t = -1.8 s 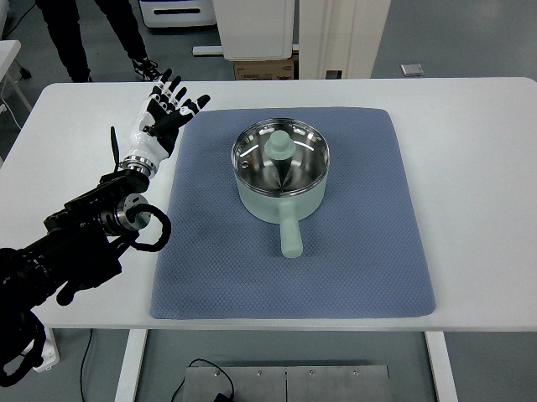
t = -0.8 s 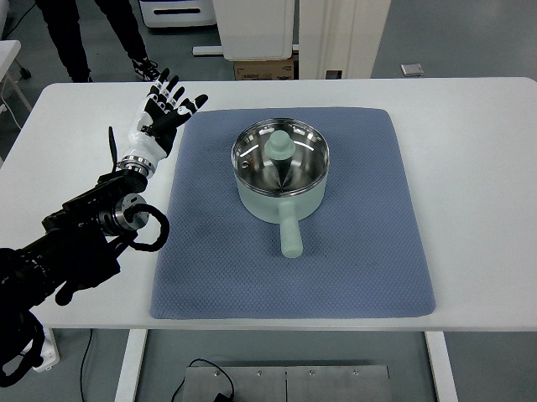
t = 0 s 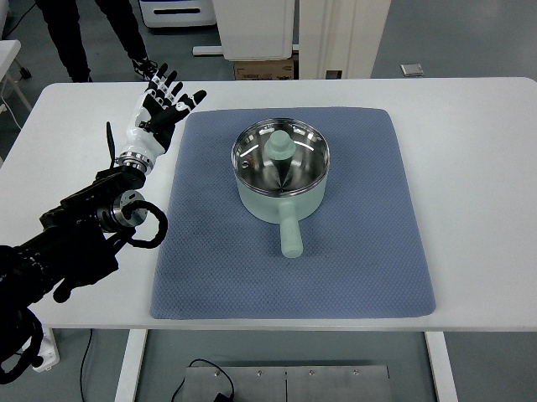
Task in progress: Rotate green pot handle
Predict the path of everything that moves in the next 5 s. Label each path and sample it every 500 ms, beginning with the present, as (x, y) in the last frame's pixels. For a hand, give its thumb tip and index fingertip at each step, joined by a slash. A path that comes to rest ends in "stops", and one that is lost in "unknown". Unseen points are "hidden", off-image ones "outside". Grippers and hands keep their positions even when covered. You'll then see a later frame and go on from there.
black and white robot hand: (205, 92)/(166, 64) (201, 79)/(165, 38) (207, 64)/(177, 9) (271, 121)/(293, 12) (318, 187)/(390, 48) (270, 294)/(377, 241) (267, 301)/(378, 263) (278, 303)/(391, 281) (269, 298)/(374, 293) (261, 285)/(357, 289) (252, 277)/(345, 285)

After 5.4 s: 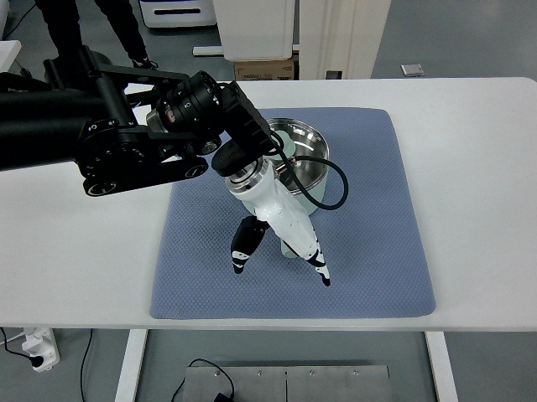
green pot with lid: (281, 174) (278, 175) (272, 174) (268, 171) (266, 169) stops
black and white robot hand: (238, 272)/(328, 285) (212, 270)/(301, 281) (177, 261)/(263, 269) (148, 248)/(233, 251) (138, 235)/(220, 231) (136, 221)/(216, 213) (138, 221)/(220, 213) (160, 243)/(248, 235) (250, 216)/(343, 169) (279, 120)/(330, 43) (255, 64)/(253, 0)

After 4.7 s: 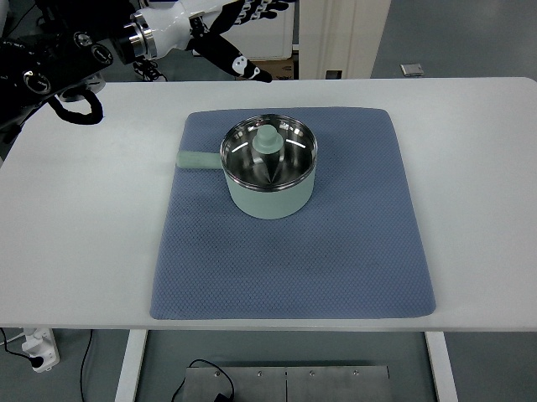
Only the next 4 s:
black and white robot hand: (270, 80)/(297, 0) (247, 55)/(228, 0) (233, 49)/(204, 0) (226, 76)/(199, 16) (232, 113)/(214, 55) (227, 106)/(208, 52) (193, 98)/(168, 51) (179, 99)/(152, 60) (185, 103)/(159, 66)

